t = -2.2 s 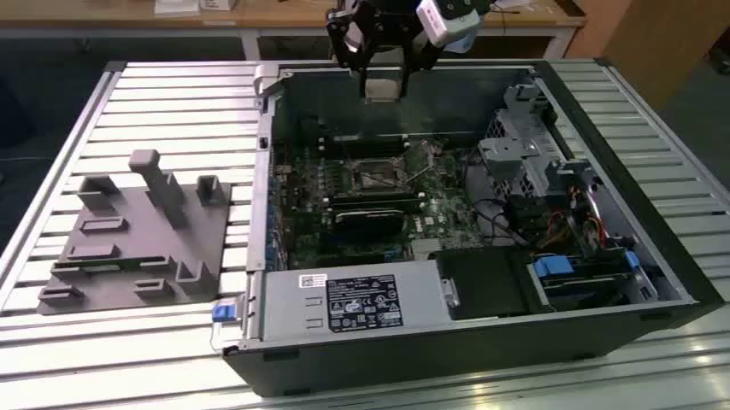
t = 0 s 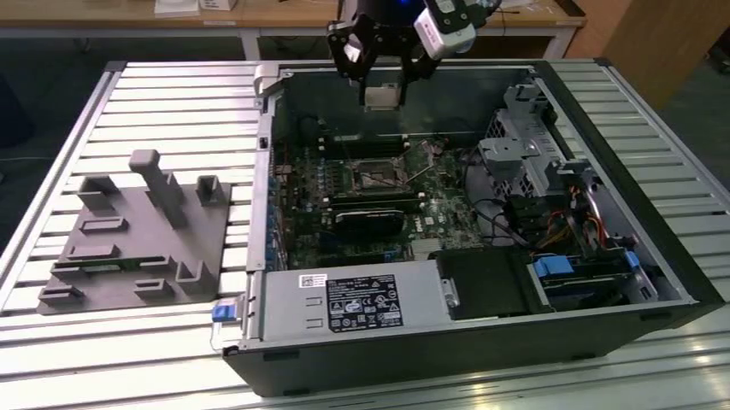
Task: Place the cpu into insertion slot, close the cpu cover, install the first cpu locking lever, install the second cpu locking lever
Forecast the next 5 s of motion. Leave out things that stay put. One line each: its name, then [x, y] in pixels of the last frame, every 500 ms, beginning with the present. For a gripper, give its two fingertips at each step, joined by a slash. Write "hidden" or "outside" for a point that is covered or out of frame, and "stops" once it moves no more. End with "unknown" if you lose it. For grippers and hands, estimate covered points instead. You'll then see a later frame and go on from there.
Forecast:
silver square CPU: [381, 98] [381, 102] [380, 106] [380, 110] [380, 114] [380, 119] [379, 122] [379, 125] [378, 128] [378, 131] [378, 135]
gripper: [397, 111]/[364, 112] [396, 115]/[364, 116] [396, 119]/[364, 119] [395, 123]/[364, 123] [395, 127]/[364, 127] [394, 131]/[363, 131] [394, 134]/[363, 134] [393, 137]/[363, 137] [393, 139]/[363, 140] stops

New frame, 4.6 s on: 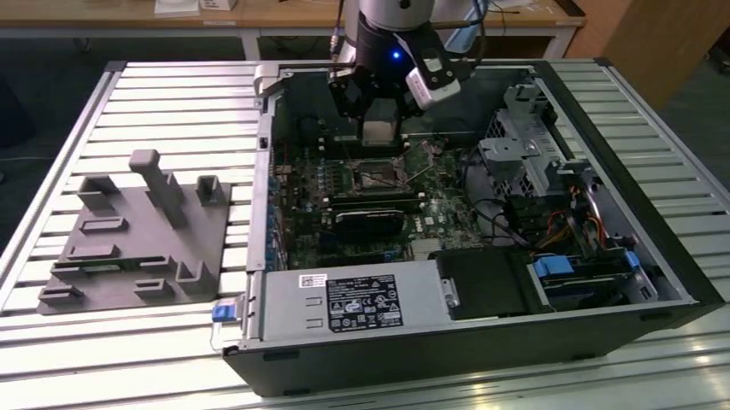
silver square CPU: [378, 132] [378, 135] [378, 139] [378, 142] [379, 145] [379, 148] [380, 151] stops
gripper: [393, 143]/[363, 144] [392, 146]/[362, 146] [392, 149]/[362, 150] [391, 153]/[362, 153] [392, 156]/[363, 157] [393, 158]/[364, 159] [394, 160]/[366, 161] stops

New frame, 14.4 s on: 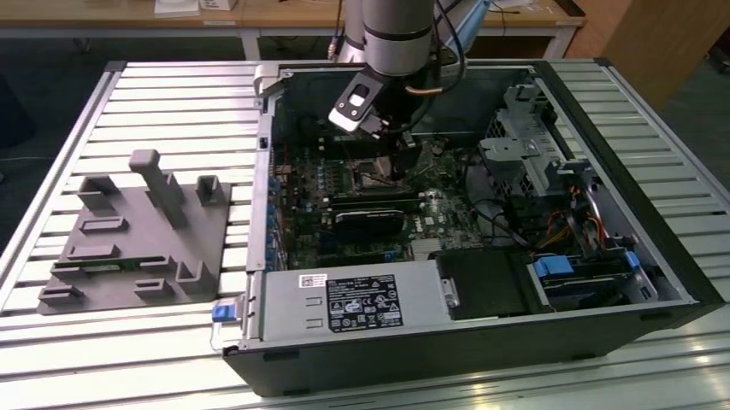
gripper: [397, 185]/[388, 165] [396, 184]/[387, 164] [395, 181]/[386, 162] [394, 181]/[386, 162] [392, 182]/[385, 162] [390, 183]/[384, 163] [387, 184]/[382, 164] [384, 185]/[380, 166] [382, 187]/[378, 168] stops

